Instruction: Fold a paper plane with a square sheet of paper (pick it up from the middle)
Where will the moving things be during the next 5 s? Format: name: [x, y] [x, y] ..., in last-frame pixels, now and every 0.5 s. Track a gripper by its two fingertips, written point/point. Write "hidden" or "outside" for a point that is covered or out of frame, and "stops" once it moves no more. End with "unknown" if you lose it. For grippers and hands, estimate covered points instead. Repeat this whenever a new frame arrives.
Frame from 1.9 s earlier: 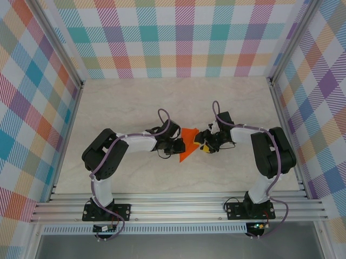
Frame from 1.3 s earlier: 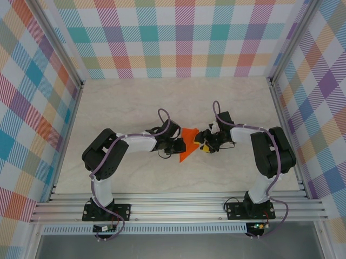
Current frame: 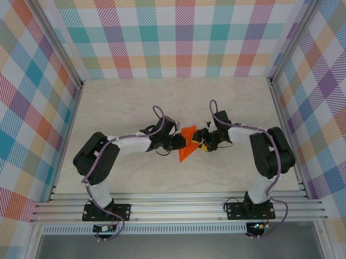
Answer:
orange folded paper: [188, 142] [188, 142] [188, 142] [188, 142] [188, 142] [188, 142] [187, 141] [187, 141] [187, 141] [190, 142] [202, 144]
robot's left gripper: [183, 145]/[185, 145] [182, 146]/[184, 146] [182, 146]/[183, 146] [182, 147]/[183, 147] [181, 147]/[183, 147] [182, 147]/[183, 147] [182, 146]/[183, 146] [181, 147]/[182, 147] [180, 148]/[182, 147] [180, 148]/[182, 147] [173, 144]/[174, 143]
robot's right gripper: [192, 141]/[199, 146] [193, 140]/[200, 146] [192, 140]/[200, 145] [193, 138]/[201, 144] [192, 139]/[199, 144] [190, 138]/[197, 144] [189, 138]/[194, 143] [187, 140]/[191, 143] [185, 142]/[187, 144] [185, 144]/[186, 145] [193, 139]/[194, 139]

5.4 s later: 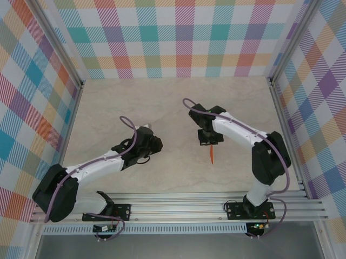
orange folded paper: [211, 146] [191, 153] [181, 152] [180, 152] [181, 152] [183, 152] [183, 152] [184, 152] [185, 151] stops
robot's left gripper: [158, 143]/[160, 142] [143, 142]/[146, 141] [149, 148]/[153, 147] [160, 156]/[164, 155] [165, 156]/[168, 155] [167, 159]/[173, 156] [174, 157]/[180, 154] [180, 152]/[180, 152] stops
robot's right gripper: [210, 143]/[211, 142] [181, 156]/[188, 154] [173, 149]/[185, 148] [185, 154]/[187, 154] [188, 156]/[189, 156] [190, 157]/[191, 158] [190, 157]/[191, 158] [190, 156]/[192, 157] [193, 155]/[195, 155] [191, 160]/[192, 160] [191, 157]/[195, 157]

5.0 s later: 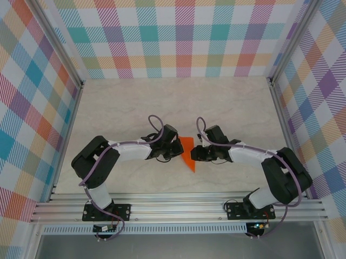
orange folded paper: [187, 151] [187, 152] [187, 152] [186, 152] [186, 152] [186, 153] [187, 153] [187, 152] [189, 151] [192, 151] [194, 150]
robot's left gripper: [182, 151]/[182, 151] [182, 152]/[182, 152] [182, 152]/[182, 152] [182, 152]/[182, 152] [182, 153]/[182, 153] [182, 154]/[182, 154] [182, 153]/[182, 153] [182, 153]/[182, 153] [180, 153]/[183, 151] [175, 144]/[182, 141] [179, 145]/[184, 143]
robot's right gripper: [191, 157]/[195, 157] [185, 165]/[192, 162] [184, 167]/[192, 161] [185, 167]/[192, 161] [186, 165]/[193, 159] [181, 165]/[187, 158] [182, 165]/[188, 159] [185, 162]/[187, 161] [187, 161]/[187, 161] [191, 161]/[191, 161] [195, 156]/[195, 156]

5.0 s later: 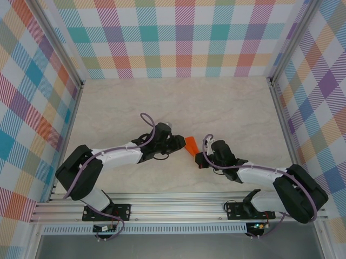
orange folded paper: [194, 150] [196, 150] [198, 150] [198, 148] [198, 148] [197, 148] [195, 149] [188, 152] stops
robot's left gripper: [179, 145]/[185, 143] [187, 149]/[194, 146] [193, 148]/[199, 145] [196, 147]/[200, 145] [198, 145]/[200, 144] [198, 146]/[200, 145] [196, 147]/[200, 145] [177, 141]/[185, 137] [177, 147]/[181, 144] [182, 147]/[185, 145] [185, 149]/[189, 147]
robot's right gripper: [195, 156]/[195, 156] [197, 156]/[197, 156] [197, 159]/[200, 159] [198, 158]/[206, 158] [195, 161]/[204, 157] [199, 159]/[206, 156] [202, 158]/[202, 158] [189, 161]/[189, 161] stops

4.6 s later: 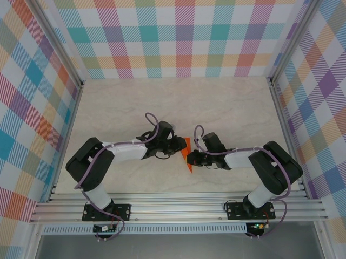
robot's left gripper: [183, 147]/[186, 145] [186, 149]/[189, 147] [186, 148]/[190, 147] [187, 148]/[190, 146] [186, 148]/[191, 146] stops
robot's right gripper: [187, 160]/[187, 160] [187, 160]/[188, 161] [188, 161]/[191, 162] [190, 162]/[190, 162] [190, 162]/[190, 162] [190, 161]/[190, 161] [192, 161]/[194, 162] [193, 163]/[193, 163] [192, 162]/[194, 163] [194, 165]/[195, 165] [194, 166]/[195, 166]

